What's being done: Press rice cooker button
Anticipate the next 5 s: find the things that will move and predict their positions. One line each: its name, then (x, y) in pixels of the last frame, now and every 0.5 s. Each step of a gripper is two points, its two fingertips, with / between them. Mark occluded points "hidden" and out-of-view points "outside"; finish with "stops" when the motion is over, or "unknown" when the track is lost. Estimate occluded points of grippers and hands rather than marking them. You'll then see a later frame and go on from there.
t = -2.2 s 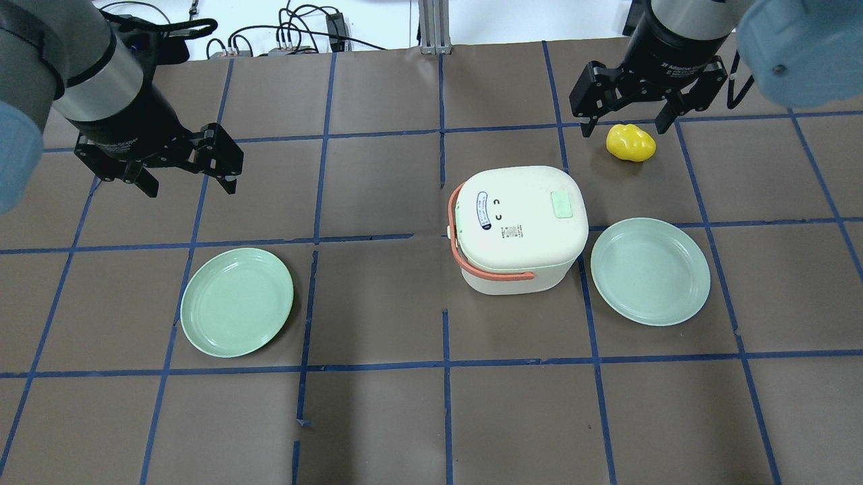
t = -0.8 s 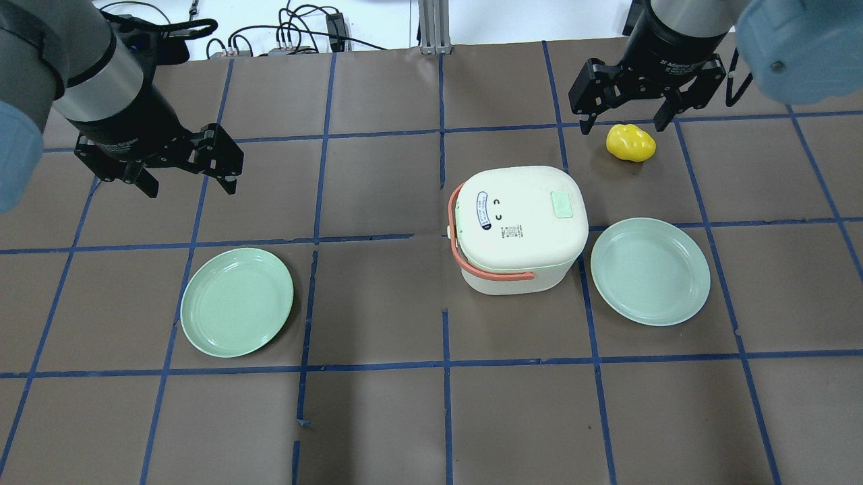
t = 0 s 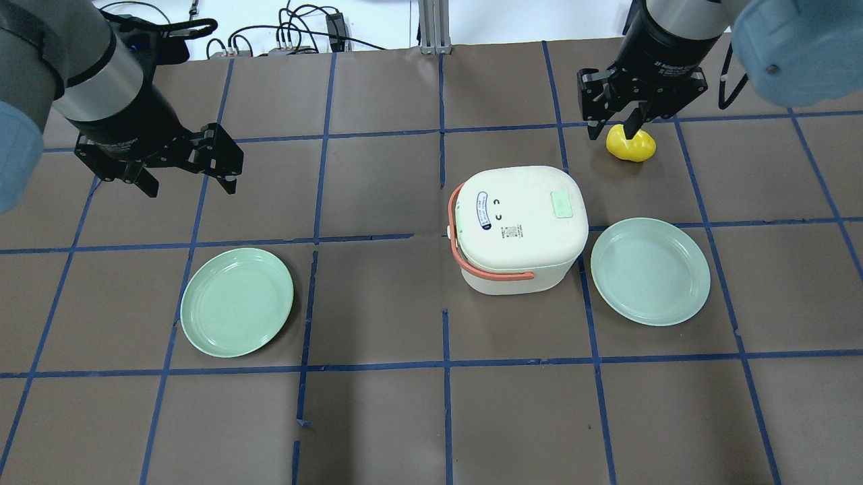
robot's right gripper: (588, 133)/(634, 132) (590, 172)/(591, 172) (580, 194)/(581, 194) (569, 195)/(569, 195) (566, 194)/(567, 194) (565, 194)/(565, 194) (563, 196)/(563, 196) (562, 196)/(562, 196) (565, 184)/(565, 184) (572, 154)/(592, 153) (590, 102)/(659, 97)

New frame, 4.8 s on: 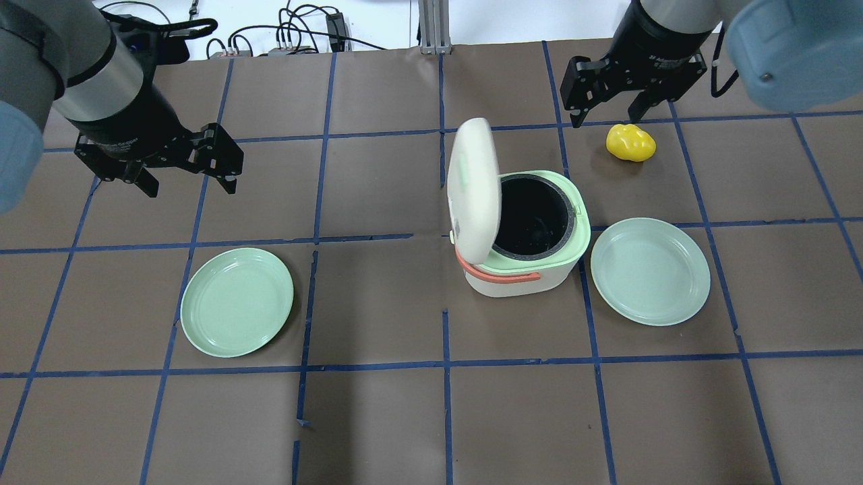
robot's right gripper: (578, 120)/(631, 116) (602, 96)/(673, 91) (602, 117)/(672, 114) (601, 135)/(672, 131) (604, 136)/(676, 132) (599, 126)/(669, 122) (594, 126)/(660, 123) (593, 136)/(661, 133) (600, 155)/(671, 150) (603, 138)/(676, 133) (606, 109)/(678, 103)

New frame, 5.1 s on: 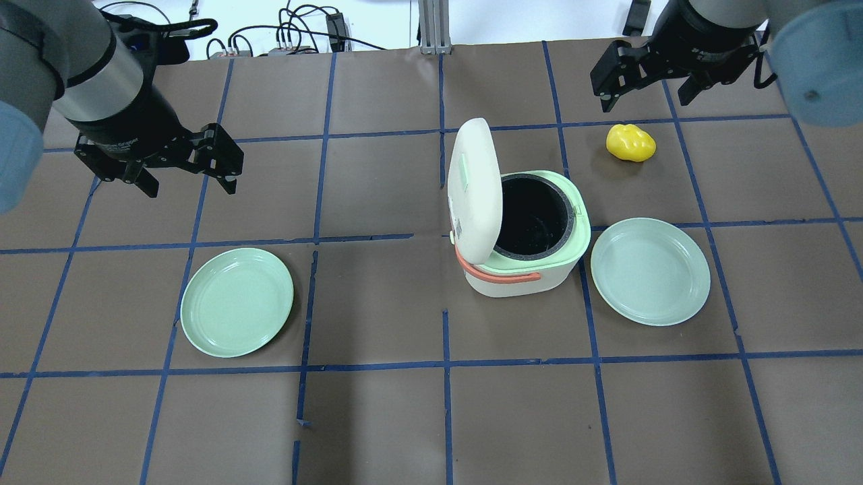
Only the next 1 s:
robot's right gripper: (607, 105)/(680, 99) (606, 122)/(677, 116) (609, 129)/(679, 124)

